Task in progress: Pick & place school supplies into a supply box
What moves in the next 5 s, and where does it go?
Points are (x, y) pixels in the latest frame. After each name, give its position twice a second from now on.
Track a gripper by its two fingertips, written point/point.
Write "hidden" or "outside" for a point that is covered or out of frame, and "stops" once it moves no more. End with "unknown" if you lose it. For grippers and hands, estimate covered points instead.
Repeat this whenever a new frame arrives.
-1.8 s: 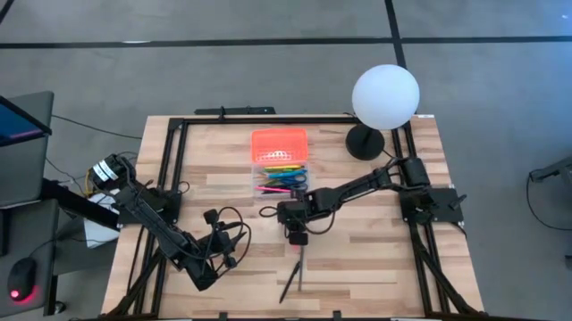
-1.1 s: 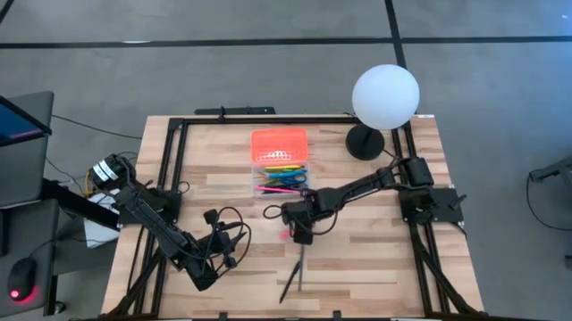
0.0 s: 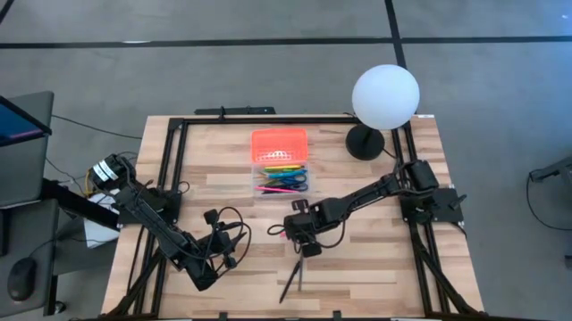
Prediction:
pink marker: (298, 228) (297, 225) (298, 220) (299, 220) (299, 221) (299, 221) hidden (282, 181) stops
robot's right gripper: (297, 234)/(295, 228) (298, 228)/(297, 222) (299, 224)/(299, 221) (302, 222)/(301, 220) (300, 223)/(300, 222) (298, 223)/(298, 222) (284, 205)/(284, 204) (283, 180)/(283, 179) (284, 179)/(284, 175) (293, 202)/(291, 196) (305, 223)/(304, 217)

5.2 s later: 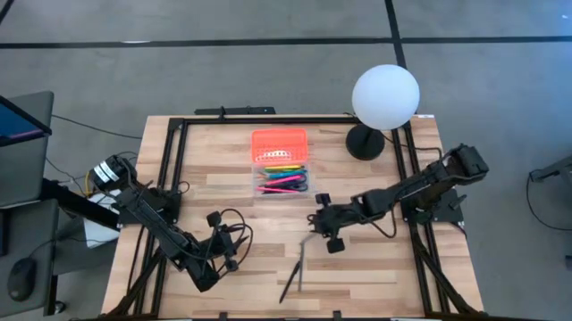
robot's left gripper: (245, 227)/(248, 235) (281, 262)/(279, 271) (297, 277)/(294, 285) (297, 281)/(293, 288) (296, 284)/(292, 291) (299, 283)/(295, 290) (298, 284)/(294, 291) (291, 280)/(287, 287) (279, 266)/(275, 274) (269, 260)/(266, 268) (258, 266)/(256, 274)

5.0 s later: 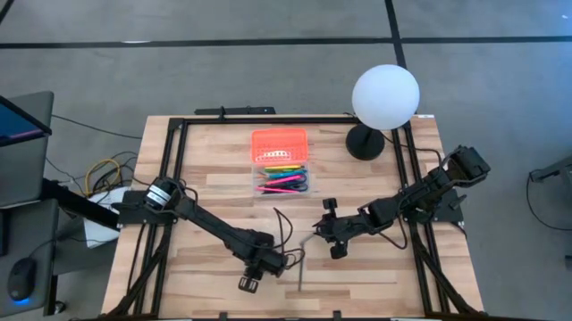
robot's left gripper: (258, 266)/(256, 274) (245, 254)/(243, 262) (255, 256)/(253, 264) (256, 242)/(255, 250) (253, 244)/(252, 251) (253, 246)/(253, 254) (255, 250)/(254, 254) (255, 250)/(255, 252) (256, 247)/(256, 248) (260, 219)/(259, 220) (276, 182)/(276, 184)

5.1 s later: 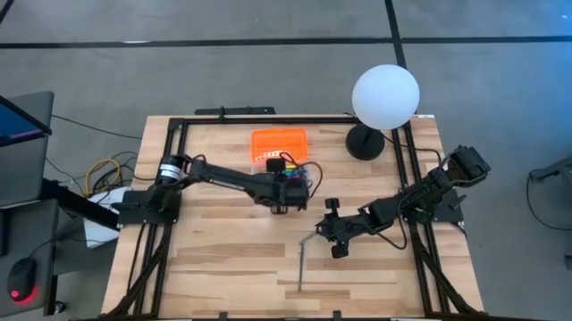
short gray pencil: (309, 236) (309, 236) (309, 236) (309, 236) (309, 236) (309, 236) (309, 236) (310, 236) (319, 231) stops
robot's left gripper: (280, 180)/(280, 181) (284, 174)/(285, 177) (282, 171)/(282, 178) (265, 188)/(266, 196) (244, 217)/(244, 225) (239, 239)/(237, 247) stops
robot's right gripper: (316, 232)/(315, 227) (316, 232)/(315, 227) (316, 232)/(316, 227) (311, 235)/(311, 229) (307, 239)/(306, 234) (305, 242)/(303, 236) (305, 243)/(303, 238) (308, 239)/(307, 234) (317, 234)/(317, 229) (324, 232)/(324, 228) (326, 229)/(326, 229)

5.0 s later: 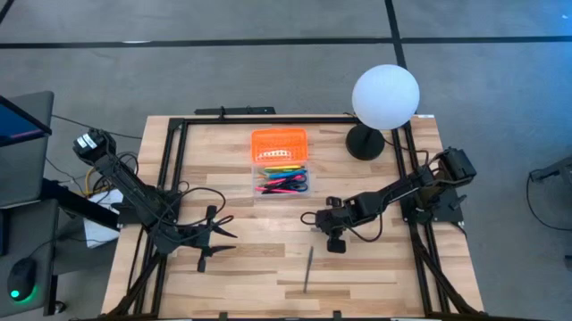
short gray pencil: (322, 228) hidden hidden hidden (278, 185) stops
robot's right gripper: (326, 229)/(326, 229) (330, 227)/(330, 226) (320, 219)/(320, 219) (295, 198)/(295, 198) (283, 179)/(283, 179) (283, 180)/(283, 180) (285, 176)/(285, 171) (285, 185)/(285, 176) (301, 214)/(300, 206) (308, 248)/(306, 240) (311, 266)/(307, 259)

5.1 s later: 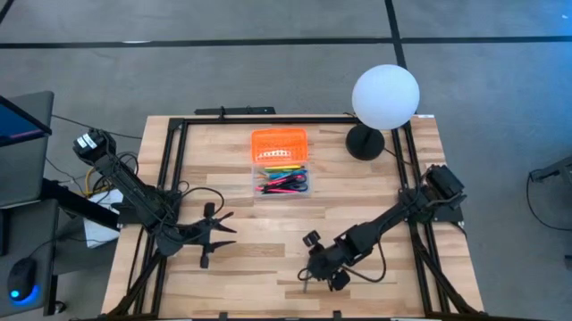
robot's right gripper: (314, 269)/(309, 262) (312, 270)/(307, 264) (312, 264)/(309, 257) (318, 258)/(317, 251) (319, 255)/(319, 252) (319, 254)/(319, 250) (326, 251)/(325, 246) (326, 248)/(326, 246) (325, 246)/(325, 245) (317, 237)/(317, 237) (286, 194)/(286, 193)

